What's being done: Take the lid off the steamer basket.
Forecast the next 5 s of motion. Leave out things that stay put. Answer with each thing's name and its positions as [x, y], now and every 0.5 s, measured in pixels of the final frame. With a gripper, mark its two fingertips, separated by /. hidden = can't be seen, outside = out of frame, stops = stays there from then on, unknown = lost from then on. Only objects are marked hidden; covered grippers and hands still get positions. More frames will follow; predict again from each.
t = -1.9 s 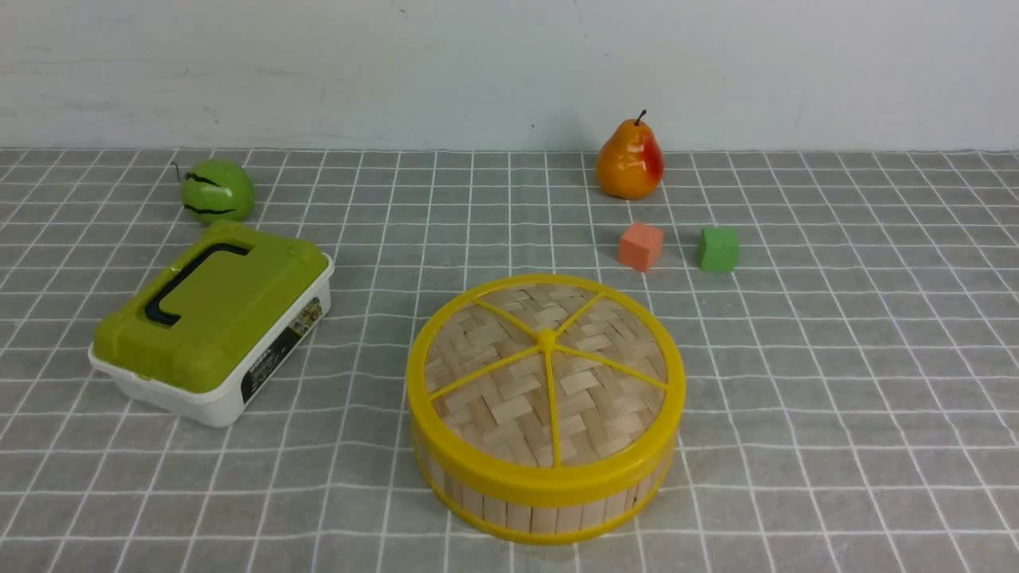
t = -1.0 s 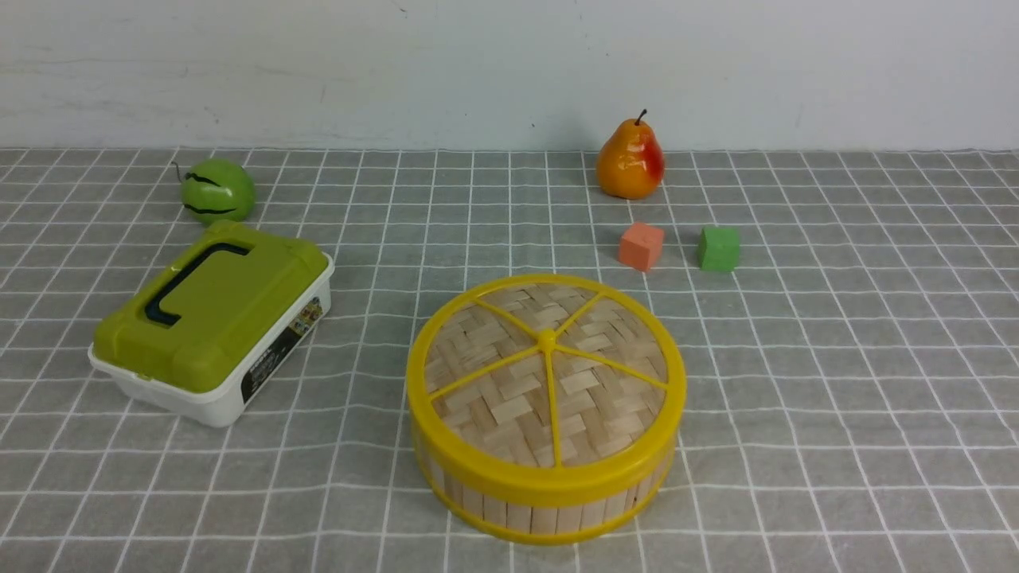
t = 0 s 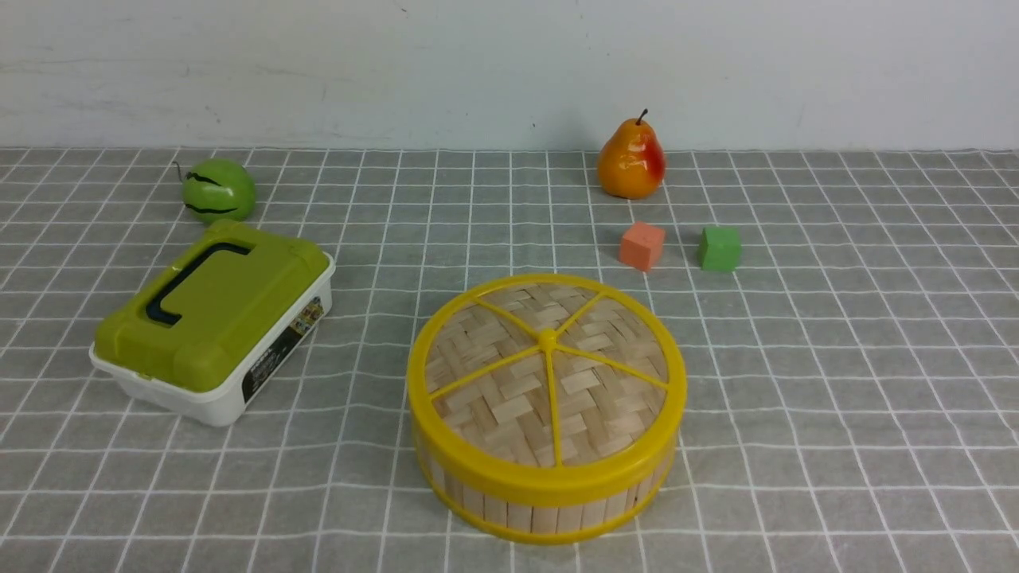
yellow-rimmed woven steamer lid: [546, 387] [546, 387] [546, 387] [546, 387] [546, 387] [546, 387] [546, 387] [546, 387] [546, 387] [546, 387] [627, 263]
robot's right gripper: outside outside outside outside outside outside [676, 315]/[679, 311] [530, 328]/[576, 294] [532, 357]/[570, 332] [539, 347]/[552, 339] [610, 230]/[622, 223]

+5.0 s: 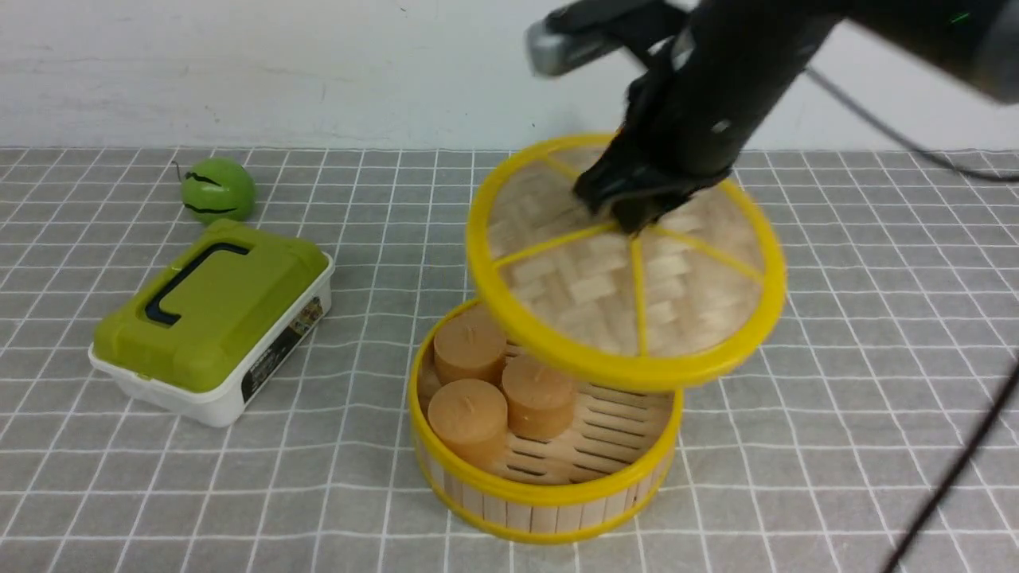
yellow-rimmed woven steamer lid: [627, 263] [911, 341] [880, 386] [849, 431] stops
robot's right gripper: [610, 230]/[622, 223] [916, 283]/[929, 280] [847, 389]/[870, 385] [912, 247]/[967, 239] outside outside outside outside outside stops

